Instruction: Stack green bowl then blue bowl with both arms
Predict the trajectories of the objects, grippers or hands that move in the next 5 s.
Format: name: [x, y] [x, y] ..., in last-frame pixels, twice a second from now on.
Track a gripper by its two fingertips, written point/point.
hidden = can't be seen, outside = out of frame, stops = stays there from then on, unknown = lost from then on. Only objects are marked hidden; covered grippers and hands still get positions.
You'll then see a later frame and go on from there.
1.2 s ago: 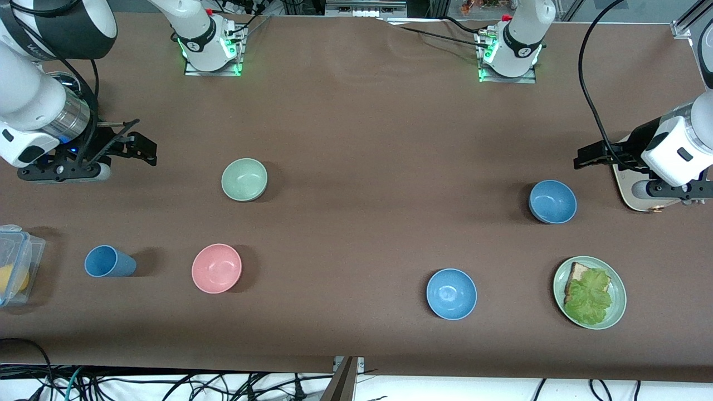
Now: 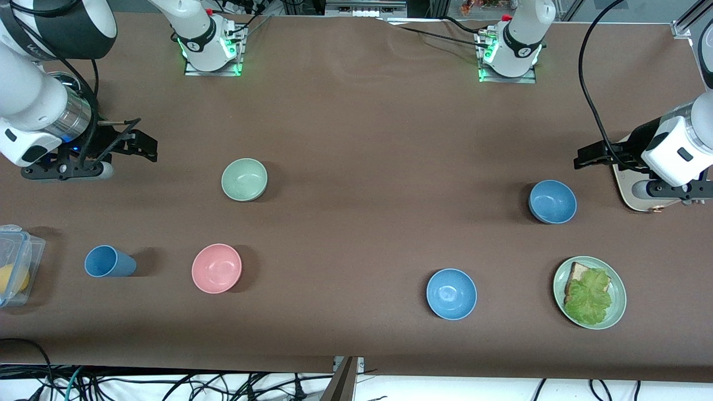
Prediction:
green bowl: [244, 179] [244, 179] [244, 179] [244, 179] [244, 179] [244, 179] [244, 179] [244, 179] [252, 180] [297, 183] [341, 186]
robot's right gripper: [113, 160]/[154, 158] [112, 160]/[154, 158] [112, 161]/[154, 159] [119, 165]/[160, 162] [128, 161]/[167, 159] [132, 159]/[171, 157] [159, 166]/[193, 164] [203, 173]/[231, 171] [223, 179]/[233, 179] [269, 185]/[270, 185] [330, 184]/[331, 184]

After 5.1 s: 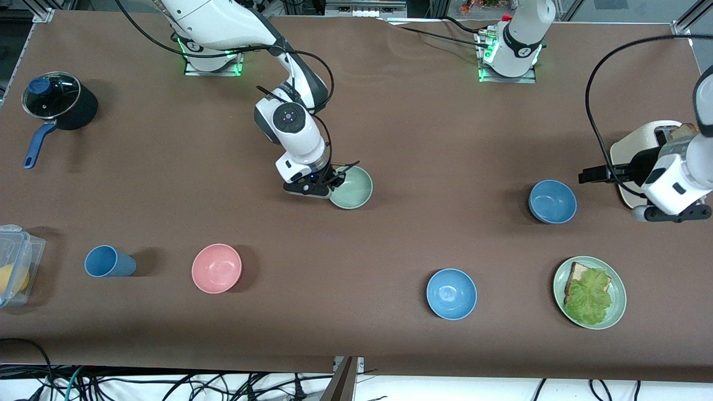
blue bowl: [553, 202] [553, 202] [553, 202] [552, 202] [539, 204] [476, 201] [393, 192] [360, 186] [354, 185] stops
robot's left gripper: [581, 178]/[618, 176] [579, 194]/[610, 195] [563, 199]/[590, 200] [557, 197]/[571, 199] [565, 202]/[566, 202] [499, 209]/[501, 209] [403, 187]/[405, 186] [377, 182]/[379, 181] [366, 185]/[376, 183] [391, 207]/[423, 201] [518, 205]/[557, 206]
robot's right gripper: [328, 187]/[333, 187] [283, 196]/[312, 203] [167, 189]/[204, 193] [127, 168]/[165, 169] [118, 165]/[158, 165] stops

